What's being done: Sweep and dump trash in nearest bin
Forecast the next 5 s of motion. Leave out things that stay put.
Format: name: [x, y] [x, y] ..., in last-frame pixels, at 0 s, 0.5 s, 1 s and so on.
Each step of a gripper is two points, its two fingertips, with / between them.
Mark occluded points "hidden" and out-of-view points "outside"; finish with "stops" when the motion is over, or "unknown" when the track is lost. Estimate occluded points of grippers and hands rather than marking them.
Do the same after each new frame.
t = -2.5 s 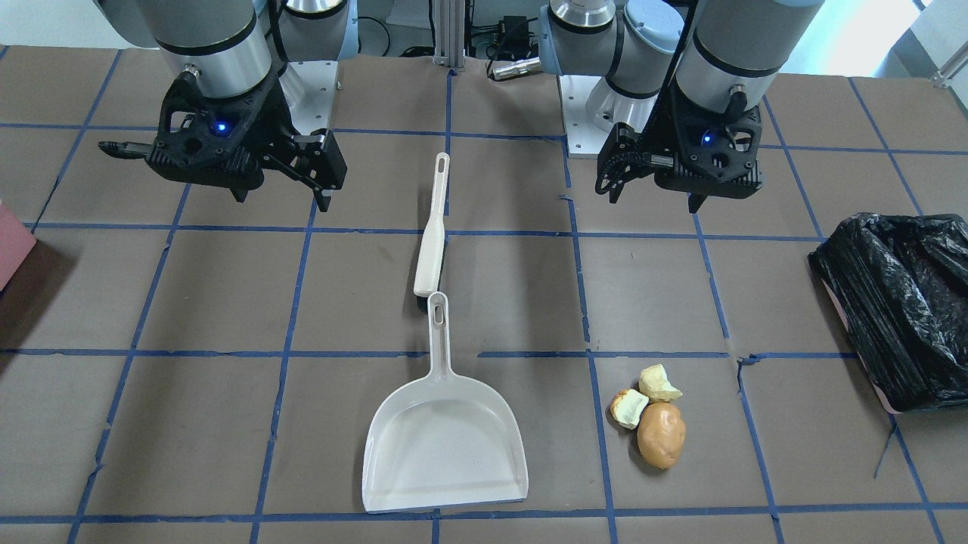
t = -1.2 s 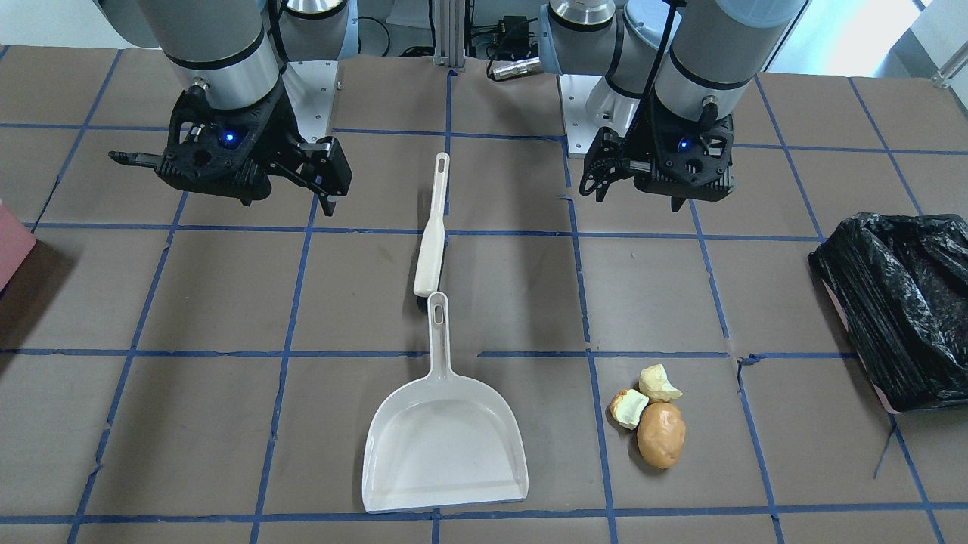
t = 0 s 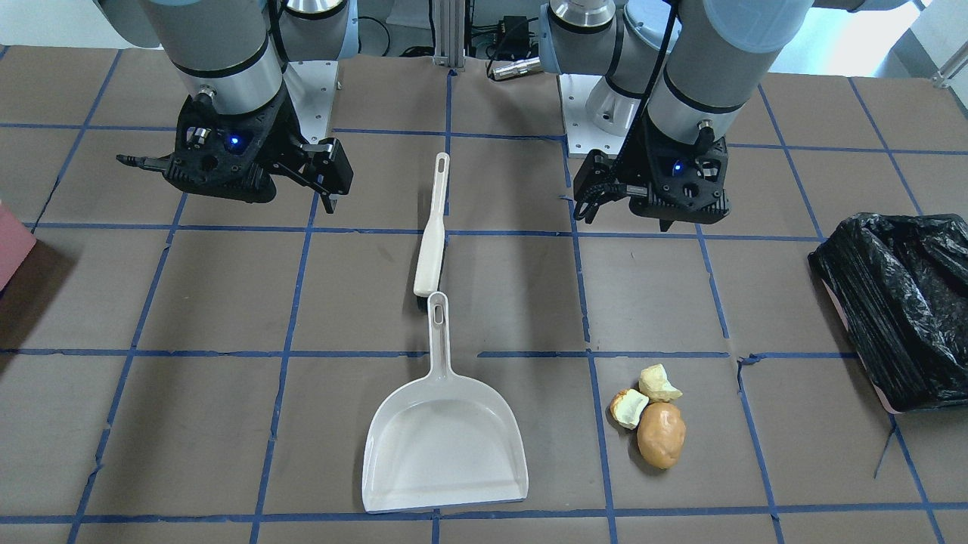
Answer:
white dustpan: [443, 432] [443, 432] [443, 432] [443, 432] [443, 432] [443, 432] [443, 432] [443, 432] [443, 432] [438, 432] [415, 433]
robot's left gripper: [649, 236]/[582, 229] [586, 289]/[520, 279] [538, 331]/[475, 319] [503, 342]/[443, 330] [485, 333]/[427, 324] [469, 320]/[414, 308] [455, 318]/[402, 306] [467, 318]/[417, 309] [464, 320]/[418, 311] [453, 320]/[422, 314] [447, 319]/[427, 315]
robot's right gripper: [328, 206]/[255, 195] [326, 199]/[254, 188] [321, 199]/[249, 189] [299, 197]/[225, 188] [290, 195]/[216, 186] stops

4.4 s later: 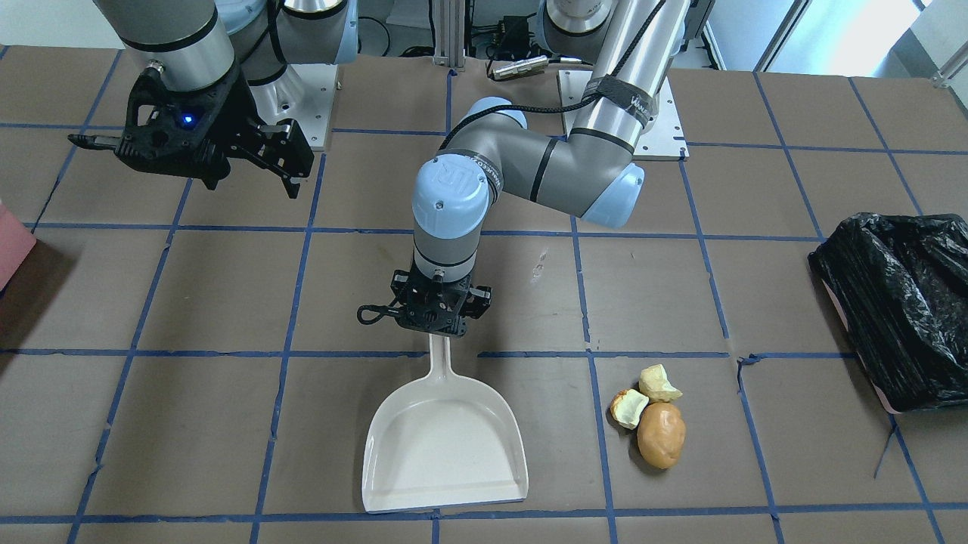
white dustpan: [443, 432] [420, 433] [458, 439] [532, 448] [607, 449] [682, 438] [757, 427] [802, 417] [805, 411] [807, 404] [800, 398]
robot's left gripper: [457, 320]/[419, 313] [447, 320]/[427, 316] [451, 320]/[430, 316] [513, 313]/[491, 310] [636, 317]/[612, 314] [781, 323]/[755, 318] [864, 317]/[839, 307] [872, 318]/[849, 306] [879, 325]/[856, 311] [896, 314]/[875, 301] [889, 311]/[869, 296]
robot's right gripper: [291, 193]/[216, 184] [291, 193]/[216, 184] [291, 195]/[216, 186] [292, 194]/[217, 185] [301, 193]/[228, 182] [389, 191]/[326, 173] [449, 174]/[390, 157] [483, 185]/[429, 168] [479, 179]/[430, 160] [464, 171]/[418, 151] [463, 177]/[419, 157]

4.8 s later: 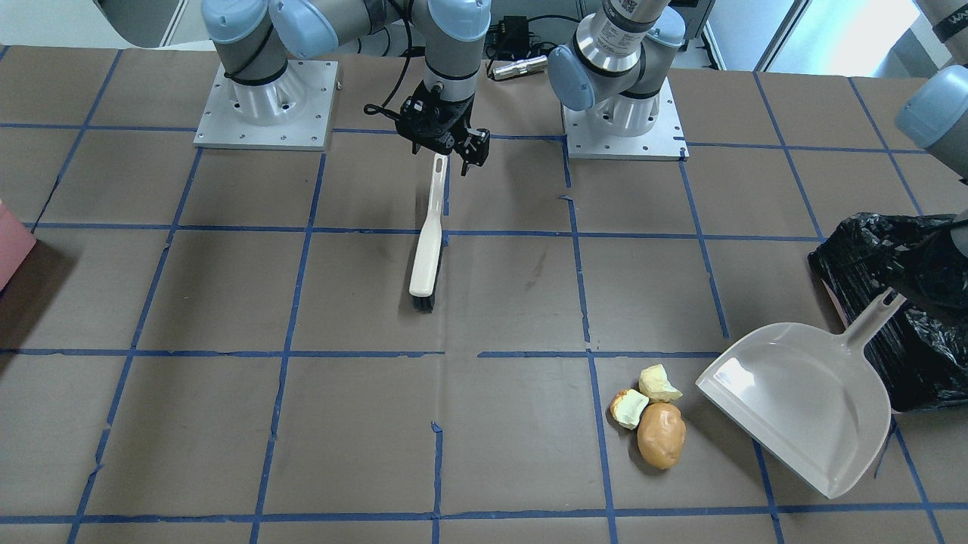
white dustpan: [803, 399] [795, 396] [786, 393] [780, 393] [777, 394] stops
robot's left gripper: [892, 312]/[872, 298] [887, 312]/[868, 297] [891, 324]/[873, 307] [895, 339]/[879, 321] [893, 349]/[879, 330] stops
robot's right gripper: [462, 174]/[418, 154] [464, 179]/[419, 159] [463, 180]/[418, 160] [463, 180]/[418, 160] [462, 180]/[418, 160] [459, 180]/[416, 158] [458, 185]/[416, 163] [457, 188]/[417, 164] [454, 190]/[418, 168] [452, 190]/[419, 170] [443, 187]/[430, 179]

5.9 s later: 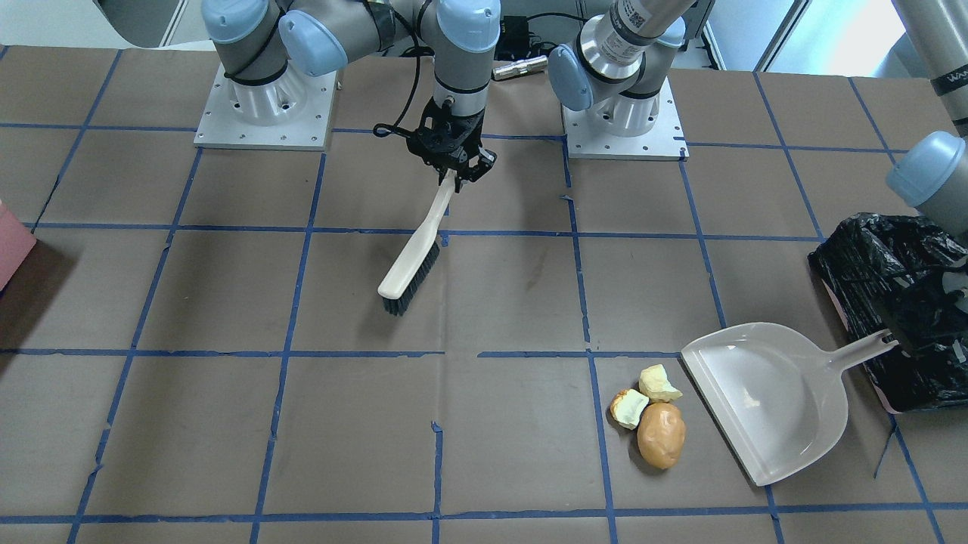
white dustpan: [773, 396] [774, 396] [774, 396] [769, 396] [762, 397] [754, 397] [749, 395] stops
white brush with black bristles: [417, 246] [449, 269] [481, 292] [500, 309] [517, 325] [533, 340] [537, 343] [553, 352] [568, 362] [580, 376] [593, 390]
robot's left gripper: [888, 352]/[875, 334] [890, 352]/[876, 333] [891, 351]/[877, 333] [893, 349]/[880, 331] [899, 351]/[885, 332] [878, 363]/[865, 343] [877, 373]/[867, 353] [870, 377]/[860, 357] stops
robot's right gripper: [456, 192]/[443, 186] [470, 204]/[455, 202] [488, 227]/[472, 226] [515, 249]/[499, 249] [526, 262]/[511, 262] [529, 264]/[513, 264] [532, 266]/[516, 266] [548, 276]/[532, 276] [559, 294]/[543, 293] [577, 313]/[562, 312] [594, 324]/[579, 323]

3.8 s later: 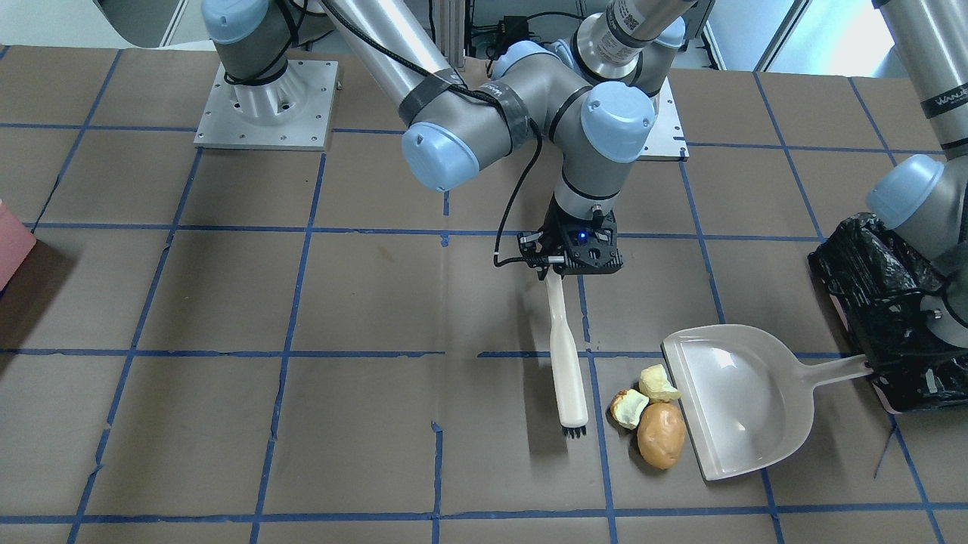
white brush with black bristles: [564, 358] [577, 372] [589, 386] [602, 400] [610, 398] [618, 396] [630, 394] [645, 393] [657, 390] [665, 385] [674, 381]
brown potato: [661, 434] [661, 434] [661, 434] [661, 434] [663, 434] [666, 435] [674, 437] [688, 440] [701, 439] [712, 436] [723, 434]
pale yellow food chunk: [658, 382] [658, 382] [658, 382] [658, 382] [658, 382] [658, 382] [661, 380] [667, 375] [675, 370] [683, 364] [691, 358]
pale food chunk with orange crust: [628, 408] [628, 409] [628, 409] [628, 410] [632, 408] [636, 407] [646, 406] [661, 404] [673, 402] [683, 399] [694, 396]
robot's right gripper: [558, 286]/[543, 286] [568, 308]/[553, 307] [592, 321]/[577, 321] [594, 327]/[579, 326] [600, 325]/[585, 325] [603, 324]/[589, 323] [615, 322]/[601, 321] [629, 324]/[615, 324] [640, 321]/[625, 321] [649, 316]/[634, 316] [661, 306]/[647, 307]

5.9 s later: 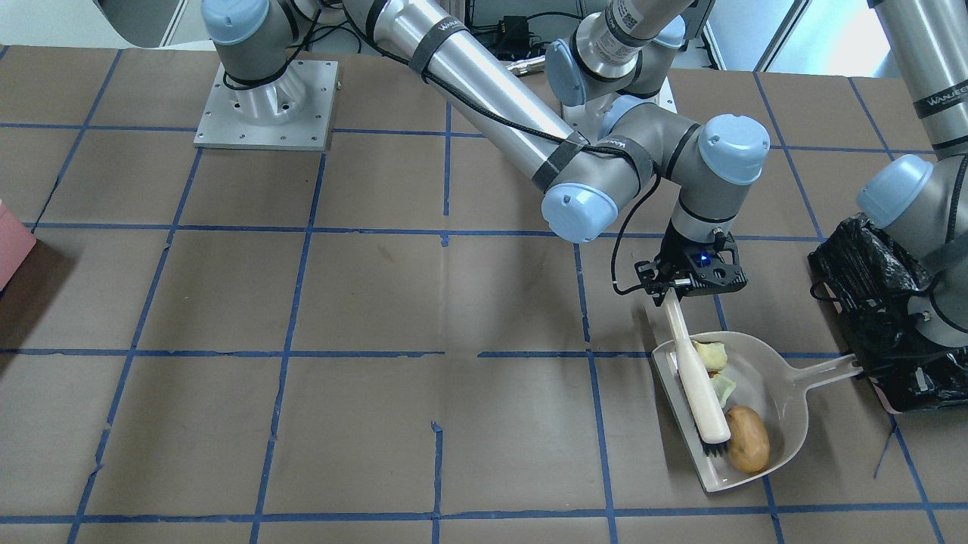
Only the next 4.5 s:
white dustpan: [738, 405] [734, 408] [732, 409] [733, 408] [733, 407] [740, 403] [772, 390] [850, 363] [917, 327] [950, 283]
white brush with black bristles: [693, 376] [692, 379] [677, 379] [637, 374] [597, 369] [538, 354] [462, 323] [457, 309] stops
brown potato: [746, 438] [745, 442] [745, 444] [746, 443] [748, 442] [756, 438] [794, 424] [882, 397] [942, 378] hidden
pale yellow food chunk: [708, 357] [703, 358] [700, 359] [698, 359] [697, 358] [700, 355] [725, 341] [793, 318] [865, 292] [927, 264]
pale food chunk with orange crust: [718, 390] [713, 391] [709, 392] [707, 393] [706, 394] [711, 391] [742, 377] [818, 353] [895, 325] [956, 295]
robot's left gripper: [858, 377]/[847, 357] [857, 377]/[847, 357] [851, 381]/[839, 361] [851, 381]/[840, 361] [855, 377]/[843, 357] [849, 366]/[837, 346] [872, 348]/[858, 328] [937, 309]/[918, 291] outside outside
robot's right gripper: [672, 304]/[657, 306] [671, 306]/[656, 308] [666, 306]/[651, 307] [644, 303]/[627, 303] [598, 294]/[582, 293] [531, 267]/[515, 264] [471, 244]/[456, 239] [460, 223]/[444, 220] [464, 227]/[449, 225] [462, 231]/[447, 229]

